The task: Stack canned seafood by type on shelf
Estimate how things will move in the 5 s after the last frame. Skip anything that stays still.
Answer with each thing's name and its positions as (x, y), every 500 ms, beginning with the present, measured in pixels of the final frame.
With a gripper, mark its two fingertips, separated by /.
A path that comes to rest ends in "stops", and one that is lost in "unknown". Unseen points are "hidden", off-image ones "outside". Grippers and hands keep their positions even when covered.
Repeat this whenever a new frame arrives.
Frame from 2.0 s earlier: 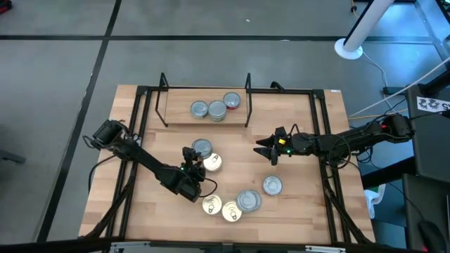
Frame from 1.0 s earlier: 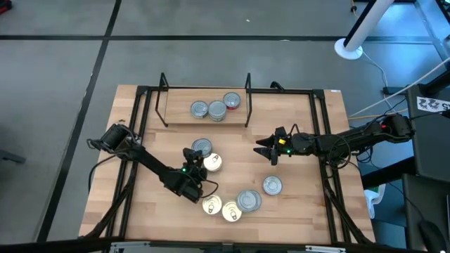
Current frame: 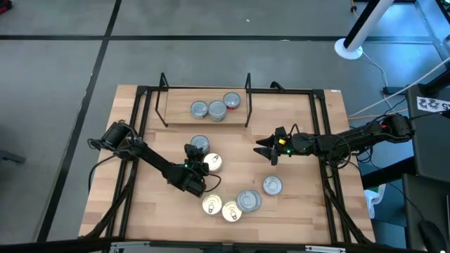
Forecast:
silver-lidded seafood can: (200, 145) (201, 145) (201, 141) (198, 132) (194, 123) (189, 114) (191, 110) (195, 108) (198, 108) stops
robot's left gripper: (203, 149)/(203, 153) (205, 149)/(205, 154) (205, 146)/(206, 150) (200, 137)/(200, 140) (193, 124)/(193, 128) (192, 116)/(193, 120) (198, 115)/(199, 119) (199, 112)/(200, 116) (204, 111)/(205, 115) stops

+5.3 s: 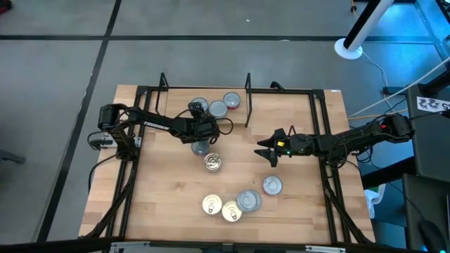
robot's left gripper: (203, 109)/(205, 117) (203, 109)/(206, 119) (205, 122)/(210, 132) (206, 157)/(213, 162) (198, 168)/(207, 167) (197, 166)/(206, 165) (200, 165)/(208, 164) (200, 165)/(209, 164) (200, 168)/(208, 168) stops
robot's right gripper: (254, 151)/(257, 143) (254, 151)/(257, 143) (254, 151)/(257, 143) (254, 151)/(256, 143) (253, 150)/(255, 141) (253, 150)/(255, 141) (253, 150)/(255, 140) (242, 157)/(243, 148) (228, 163)/(232, 155) (222, 160)/(228, 154) (220, 160)/(226, 155)

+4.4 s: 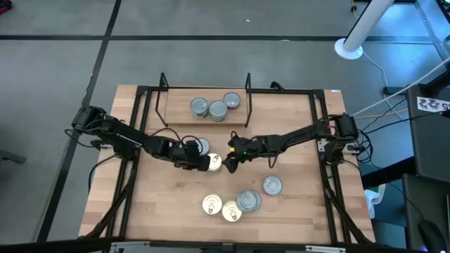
robot's right gripper: (222, 162)/(228, 155) (221, 160)/(227, 155) (221, 159)/(224, 156) (222, 157)/(224, 155) (221, 158)/(224, 155) (221, 157)/(224, 155) (220, 159)/(222, 157) (221, 157)/(221, 157) (221, 157)/(221, 157) (218, 156)/(218, 156) (215, 156)/(215, 156)

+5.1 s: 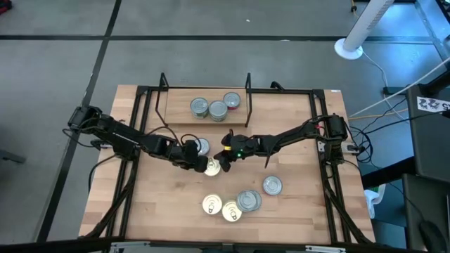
robot's right gripper: (214, 157)/(214, 157) (212, 160)/(212, 160) (210, 162)/(210, 162) (210, 163)/(210, 163) (211, 166)/(211, 166) (210, 168)/(210, 168) (211, 168)/(211, 168) (215, 166)/(216, 162) (222, 161)/(227, 155) (224, 164)/(226, 160) (223, 165)/(226, 161)

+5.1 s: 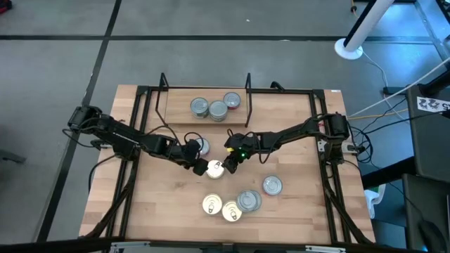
robot's left gripper: (201, 166)/(208, 169) (201, 166)/(208, 169) (201, 167)/(208, 170) (206, 172)/(213, 171) (211, 166)/(218, 162) (211, 166)/(218, 158) (211, 167)/(217, 158) (212, 167)/(218, 157) (217, 168)/(224, 159) stops

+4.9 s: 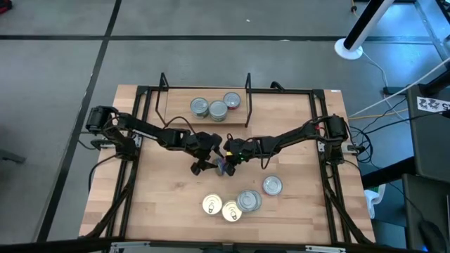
robot's left gripper: (217, 166)/(224, 158) (216, 170)/(224, 162) (215, 171)/(223, 163) (212, 175)/(219, 167) (212, 173)/(220, 168) (209, 166)/(216, 166) (212, 159)/(212, 169) (215, 164)/(212, 175) (217, 164)/(214, 175) stops

